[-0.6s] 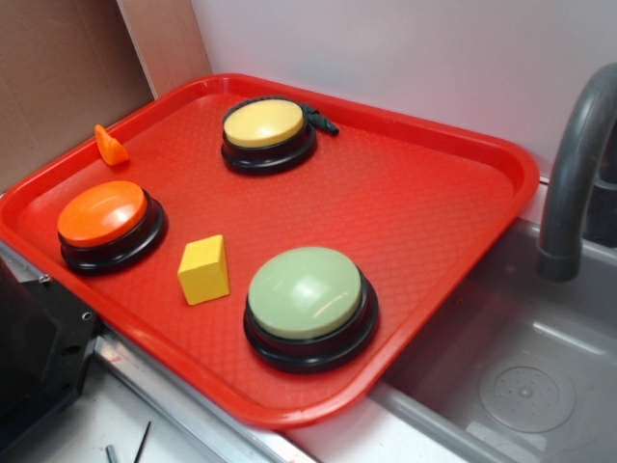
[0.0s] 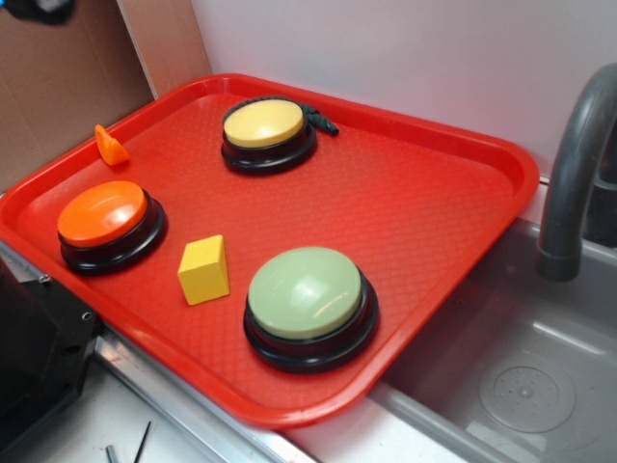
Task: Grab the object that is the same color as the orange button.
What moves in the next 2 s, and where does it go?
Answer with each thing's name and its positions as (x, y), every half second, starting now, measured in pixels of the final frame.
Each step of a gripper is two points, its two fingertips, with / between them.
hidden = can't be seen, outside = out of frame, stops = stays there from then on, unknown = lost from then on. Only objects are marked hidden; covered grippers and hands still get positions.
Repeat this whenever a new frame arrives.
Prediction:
robot's right gripper: outside/(51, 21) (89, 83)/(161, 74) (66, 138)/(127, 106) (92, 167)/(150, 142) (110, 167)/(149, 153)

